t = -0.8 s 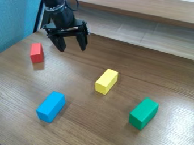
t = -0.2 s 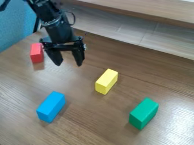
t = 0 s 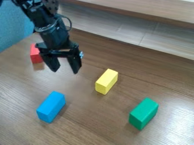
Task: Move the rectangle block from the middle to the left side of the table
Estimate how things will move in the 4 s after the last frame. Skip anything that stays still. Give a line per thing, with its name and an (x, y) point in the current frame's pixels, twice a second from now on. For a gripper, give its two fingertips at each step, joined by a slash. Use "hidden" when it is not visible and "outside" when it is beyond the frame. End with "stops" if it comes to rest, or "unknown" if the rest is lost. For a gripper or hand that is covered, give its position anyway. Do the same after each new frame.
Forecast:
blue rectangular block: (51, 107) (51, 107) (51, 104) (49, 97) (50, 90) (55, 84) (59, 78) (63, 73) (63, 74)
black robot gripper: (55, 72)/(75, 74) (43, 92)/(64, 97) (36, 102)/(56, 109) (37, 97)/(56, 103) (40, 92)/(58, 96) (45, 86)/(62, 89) (50, 81)/(67, 83) (53, 76)/(70, 77) (48, 73)/(68, 72)

